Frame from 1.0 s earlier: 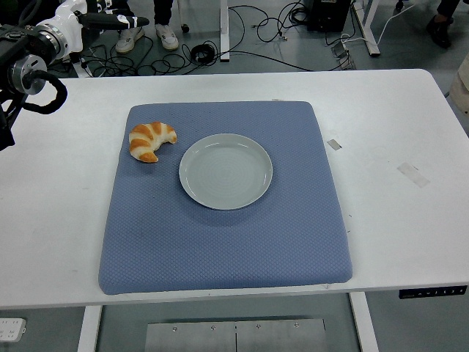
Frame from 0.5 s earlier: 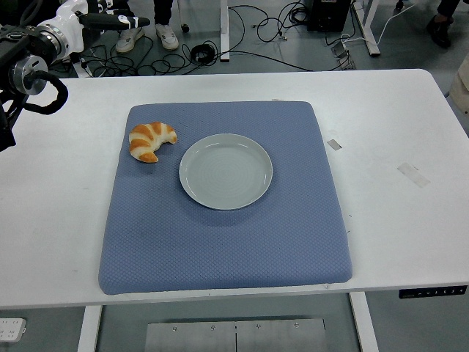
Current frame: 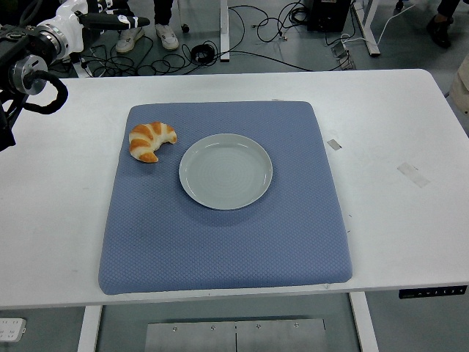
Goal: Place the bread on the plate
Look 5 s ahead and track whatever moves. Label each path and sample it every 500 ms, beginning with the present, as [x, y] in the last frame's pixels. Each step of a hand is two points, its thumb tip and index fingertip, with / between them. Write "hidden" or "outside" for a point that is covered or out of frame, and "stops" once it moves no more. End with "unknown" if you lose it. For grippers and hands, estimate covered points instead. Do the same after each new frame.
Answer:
five-fingered robot hand: [149, 21]/[133, 12] [149, 22]/[133, 12] [154, 26]/[135, 11] [161, 47]/[144, 16] [159, 83]/[158, 38] [152, 109]/[160, 67] [151, 132]/[162, 93] [154, 146]/[164, 113] [158, 147]/[168, 122] [161, 140]/[170, 125] [163, 134]/[171, 121]

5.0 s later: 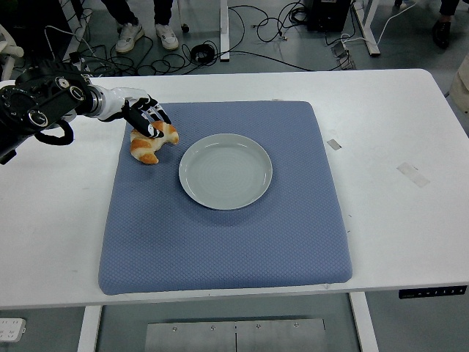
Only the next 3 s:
croissant: [152, 141] [164, 112] [209, 115] [225, 139] [219, 161] [223, 162] [224, 163]
five-fingered robot hand: [163, 136]/[171, 122] [175, 106]/[183, 92] [220, 109]/[231, 96] [236, 134]/[247, 122] [230, 156]/[240, 144] [230, 157]/[241, 139] [231, 134]/[242, 107]

